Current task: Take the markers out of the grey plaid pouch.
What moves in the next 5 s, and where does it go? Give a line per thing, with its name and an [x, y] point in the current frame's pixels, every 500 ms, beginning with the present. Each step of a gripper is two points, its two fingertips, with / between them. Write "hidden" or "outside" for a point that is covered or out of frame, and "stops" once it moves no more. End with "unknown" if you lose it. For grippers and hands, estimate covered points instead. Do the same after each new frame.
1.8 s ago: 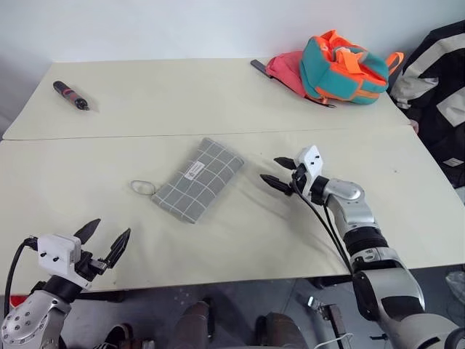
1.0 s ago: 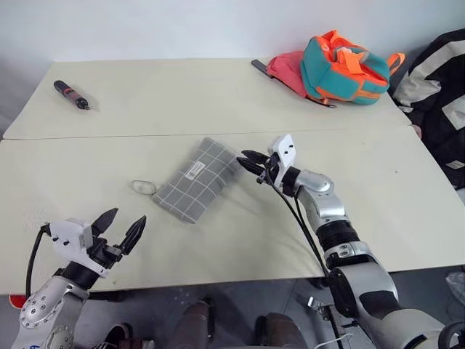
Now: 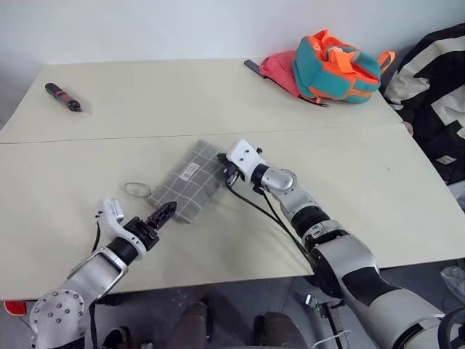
grey plaid pouch: [193, 181] [193, 180] [193, 180] [160, 149] [186, 148] [195, 166] [198, 169] [198, 171] [198, 172] [194, 172] [197, 179]
left gripper: [175, 202]/[176, 208] [179, 188]/[179, 194] [175, 196]/[176, 200] [138, 165]/[139, 169] [154, 167]/[160, 169] [179, 179]/[182, 182] [188, 190]/[189, 194] [191, 194]/[191, 199] [190, 195]/[191, 199] [180, 191]/[182, 196] [167, 198]/[171, 202]
right gripper: [217, 156]/[222, 164] [217, 156]/[221, 164] [217, 156]/[222, 164] [237, 129]/[224, 142] [250, 126]/[232, 148] [256, 134]/[241, 156] [232, 154]/[217, 171] [210, 173]/[194, 187] [203, 185]/[196, 190] [219, 170]/[216, 172] [264, 146]/[262, 149]

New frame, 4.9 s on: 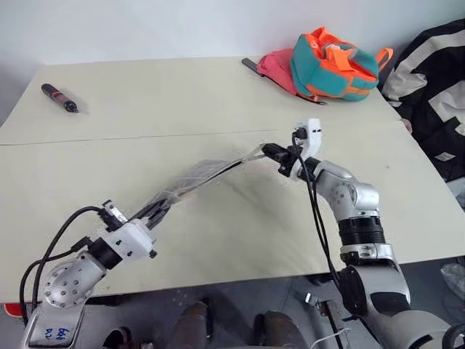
grey plaid pouch: [196, 179] [200, 179] [205, 187] [209, 190] [210, 186] [218, 183] [230, 186] [238, 182] [242, 190] [242, 195] [243, 191]
left gripper: [167, 198]/[171, 202] [169, 196]/[173, 198] [172, 197]/[185, 210] [174, 199]/[186, 214] [178, 197]/[185, 203] [194, 192]/[199, 194] [210, 193]/[214, 195] [215, 190]/[219, 192] [212, 194]/[217, 196] [211, 195]/[215, 198] [214, 192]/[218, 194]
right gripper: [263, 146]/[261, 149] [269, 148]/[266, 151] [271, 153]/[267, 158] [273, 153]/[266, 161] [262, 155]/[257, 166] [252, 153]/[250, 166] [252, 155]/[243, 169] [256, 162]/[249, 170] [257, 170]/[255, 173] [251, 176]/[249, 179] [247, 178]/[244, 183]

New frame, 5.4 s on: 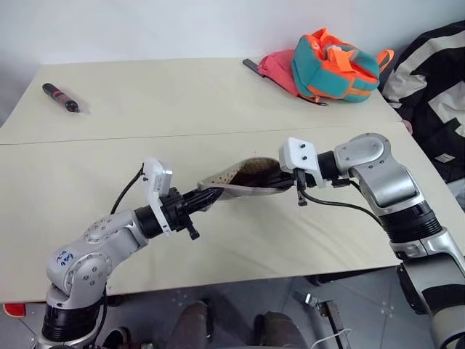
grey plaid pouch: [247, 182] [246, 187] [245, 195] [244, 197] [249, 199] [253, 200] [254, 204] [254, 208] [253, 209] [248, 205] [244, 200]
left gripper: [221, 187]/[225, 189] [221, 191]/[225, 193] [219, 197]/[223, 199] [218, 198]/[222, 200] [222, 198]/[226, 200] [225, 197]/[229, 199] [225, 199]/[229, 202] [225, 204]/[229, 206] [225, 206]/[230, 208] [222, 201]/[226, 203] [219, 197]/[222, 199]
right gripper: [249, 177]/[247, 185] [248, 180]/[248, 190] [244, 186]/[246, 199] [237, 190]/[242, 205] [240, 190]/[246, 204] [244, 190]/[250, 204] [243, 193]/[249, 208] [243, 198]/[248, 210] [243, 198]/[248, 209] [242, 189]/[248, 201] [242, 179]/[248, 193]

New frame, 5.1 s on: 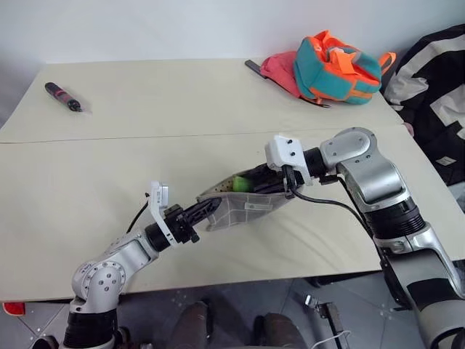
grey plaid pouch: [243, 199] [236, 190] [230, 181] [230, 179] [231, 181] [231, 183] [231, 186] [229, 186] [232, 194] [233, 201] [232, 206]
green highlighter: [248, 189] [275, 184] [312, 183] [320, 188] [320, 188] [320, 188] [320, 188] [320, 188] [320, 188] hidden hidden
left gripper: [218, 196]/[222, 198] [210, 191]/[213, 193] [201, 187]/[204, 188] [201, 186]/[205, 188] [204, 187]/[208, 189] [209, 189]/[212, 191] [211, 190]/[214, 192] [210, 192]/[214, 194] [214, 196]/[217, 198] [212, 200]/[216, 202] [207, 203]/[211, 206]
right gripper: [242, 177]/[248, 191] [266, 173]/[267, 188] [302, 175]/[301, 188] [288, 147]/[286, 168] [258, 126]/[256, 152] [240, 156]/[244, 178] [227, 176]/[235, 194] [220, 181]/[228, 198] [228, 183]/[235, 198] [229, 191]/[235, 205] [225, 202]/[230, 213]

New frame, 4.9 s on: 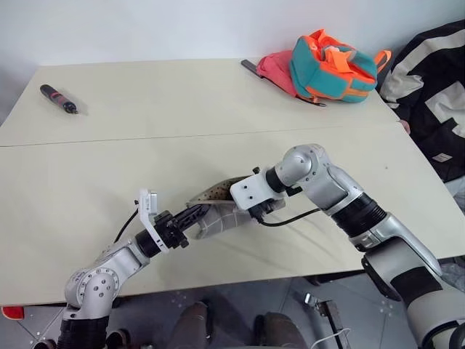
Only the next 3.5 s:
grey plaid pouch: [232, 206] [232, 206] [227, 191] [220, 175] [192, 163] [122, 132] [145, 150] [164, 165]
red and black marker: hidden hidden hidden [232, 169] [235, 148] [259, 144] [254, 163] [249, 179]
left gripper: [207, 204]/[211, 206] [206, 203]/[210, 205] [201, 192]/[205, 194] [191, 179]/[196, 180] [155, 159]/[160, 161] [89, 135]/[95, 137] [118, 157]/[136, 169] [140, 174]/[169, 196]
right gripper: [225, 201]/[230, 213] [222, 203]/[227, 213] [226, 184]/[230, 194] [230, 163]/[234, 173] [244, 147]/[245, 158] [260, 143]/[258, 154] [257, 153]/[257, 174] [255, 161]/[256, 189]

